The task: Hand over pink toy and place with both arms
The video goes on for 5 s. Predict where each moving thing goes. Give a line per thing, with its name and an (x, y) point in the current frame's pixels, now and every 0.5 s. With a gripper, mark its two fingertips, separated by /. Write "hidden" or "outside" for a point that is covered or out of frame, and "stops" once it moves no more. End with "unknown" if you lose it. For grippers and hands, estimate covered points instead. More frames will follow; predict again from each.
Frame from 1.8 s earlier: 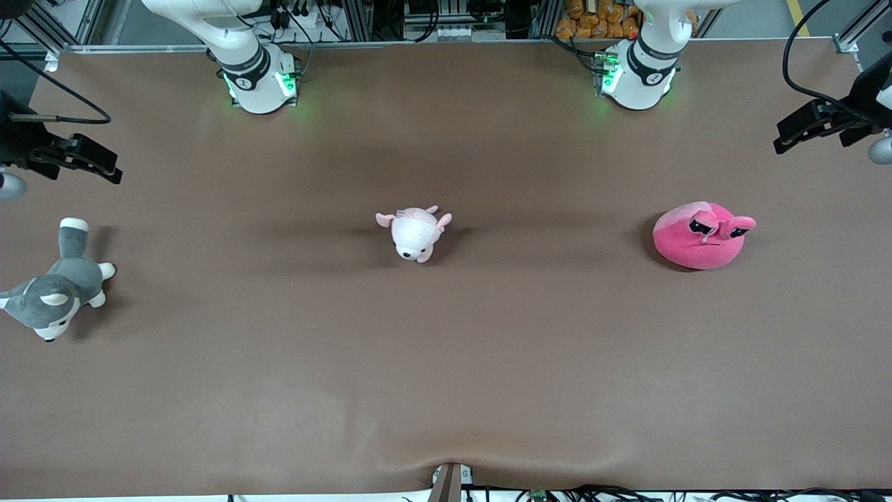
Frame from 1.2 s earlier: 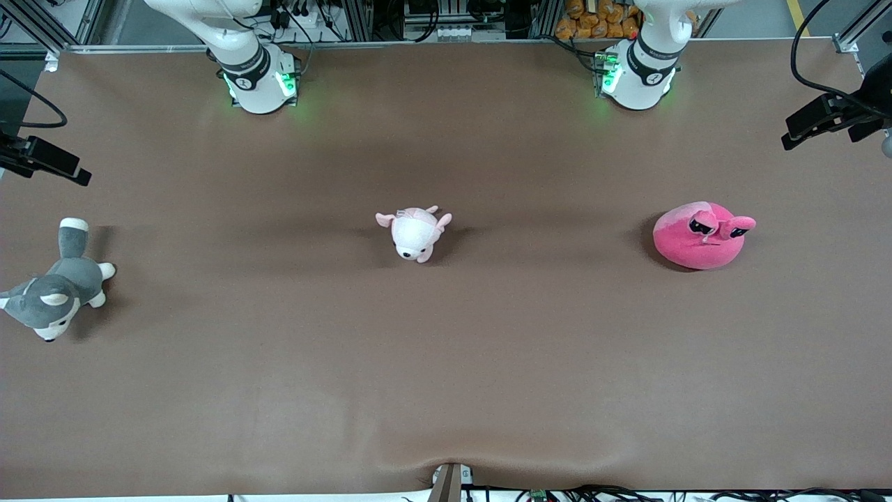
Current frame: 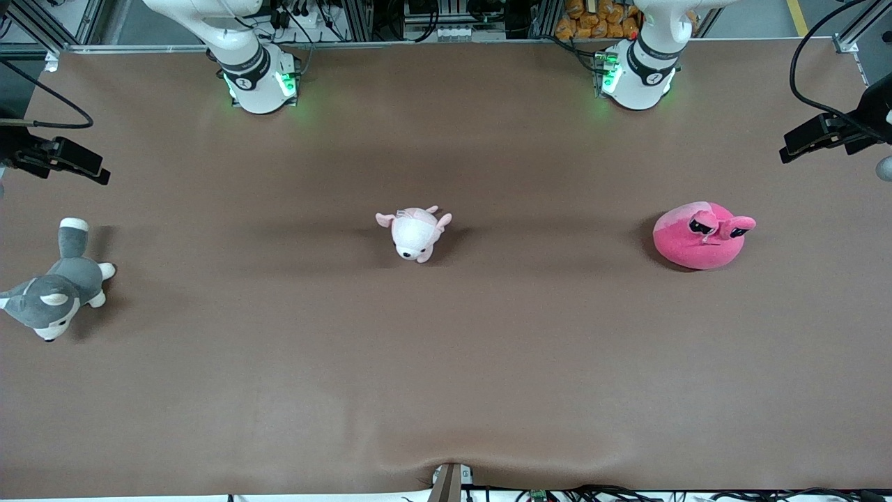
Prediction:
robot's left gripper: (787, 160)/(847, 151) (793, 166)/(853, 155) (791, 207)/(843, 190) (792, 218)/(845, 200) (803, 218)/(853, 195) (787, 205)/(822, 169) (784, 202)/(807, 164) (767, 206)/(781, 168) (761, 221)/(769, 183) (750, 234)/(757, 196) (743, 238)/(749, 200)

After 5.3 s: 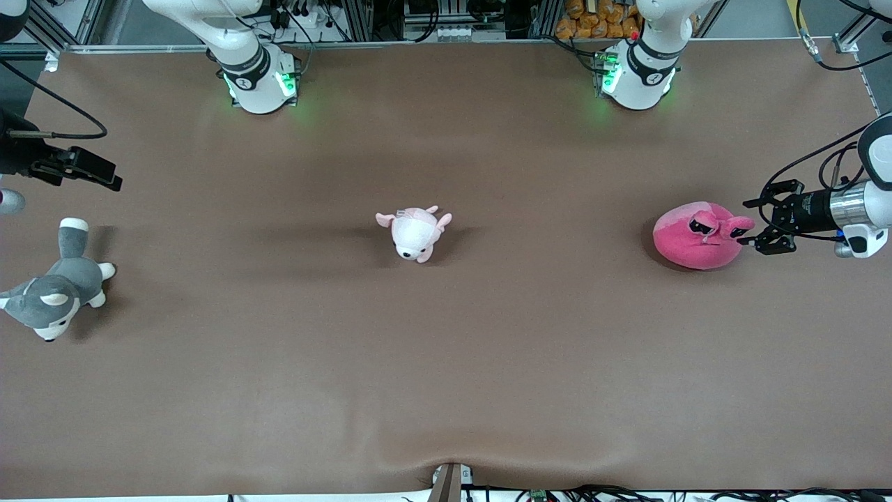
pink plush toy: (701, 236) (702, 236) (702, 236) (698, 239) (670, 230) (585, 219) (496, 214) (452, 215) (412, 180) (407, 171) (406, 170)
robot's left gripper: (741, 239)/(747, 204) (741, 237)/(746, 207) (743, 226)/(745, 215) (739, 223)/(740, 219) (710, 212)/(711, 208) (637, 198)/(637, 193) (518, 193)/(517, 188) (459, 175)/(458, 170) (420, 149)/(419, 144) (402, 139)/(402, 134) (404, 140)/(403, 135)
robot's right gripper: (63, 180)/(117, 185) (63, 182)/(117, 186) (62, 182)/(117, 187) (62, 182)/(117, 187) (61, 184)/(115, 189) (89, 189)/(137, 196) (165, 186)/(198, 207) (250, 172)/(272, 207) (328, 166)/(344, 211) (355, 151)/(373, 196) (351, 136)/(371, 180)

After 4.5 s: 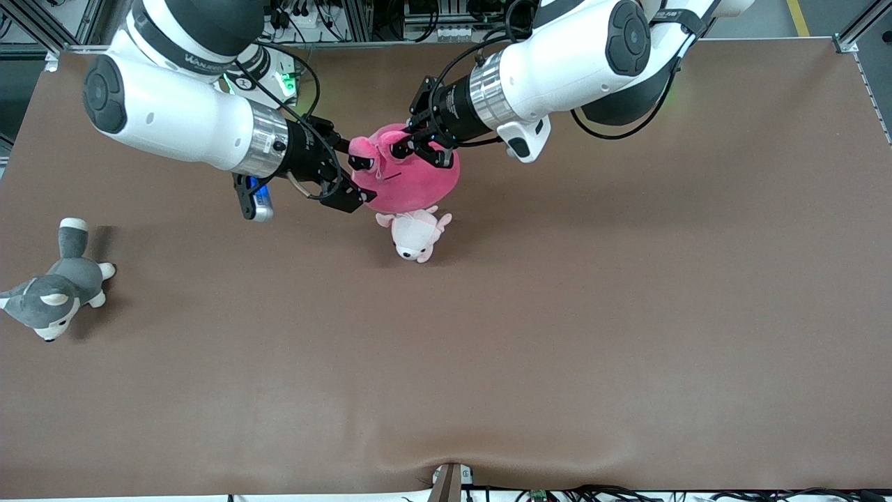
pink plush toy: (407, 170) (406, 170) (406, 170) (399, 173) (352, 195) (297, 219) (251, 236) (223, 252) (221, 262) stops
robot's left gripper: (402, 139)/(402, 134) (404, 140)/(403, 135) (405, 141)/(404, 136) (404, 140)/(403, 135) (426, 168)/(422, 137) (506, 202)/(513, 153) (603, 233)/(628, 192) (657, 230)/(697, 198) (698, 222)/(751, 201) (708, 211)/(764, 194) (723, 193)/(780, 176)
robot's right gripper: (356, 150)/(373, 194) (351, 136)/(371, 180) (354, 138)/(372, 176) (362, 157)/(366, 165) (322, 181)/(323, 186) (243, 207)/(245, 212) (201, 233)/(203, 237) (190, 247)/(192, 250) (187, 253)/(190, 260) (161, 245)/(178, 272) (121, 241)/(144, 265)

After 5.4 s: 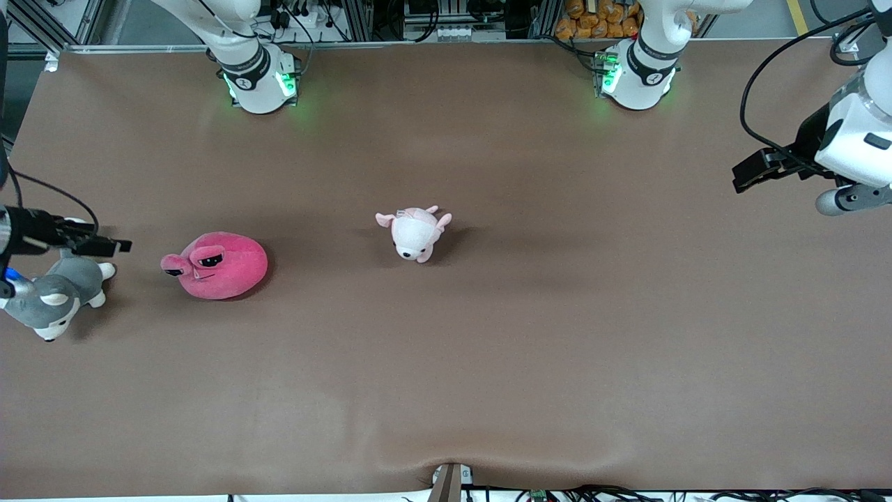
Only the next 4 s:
robot's left gripper: (741, 190)/(800, 176) (765, 188)/(826, 178) (776, 174)/(837, 165) (778, 165)/(840, 158) (771, 165)/(833, 159) (749, 163)/(812, 160) (759, 164)/(821, 159) stops
robot's right gripper: (97, 230)/(128, 245) (85, 205)/(132, 208) (92, 195)/(144, 193) (62, 171)/(116, 175) (48, 169)/(103, 173) (39, 172)/(94, 175) (46, 174)/(101, 175) stops

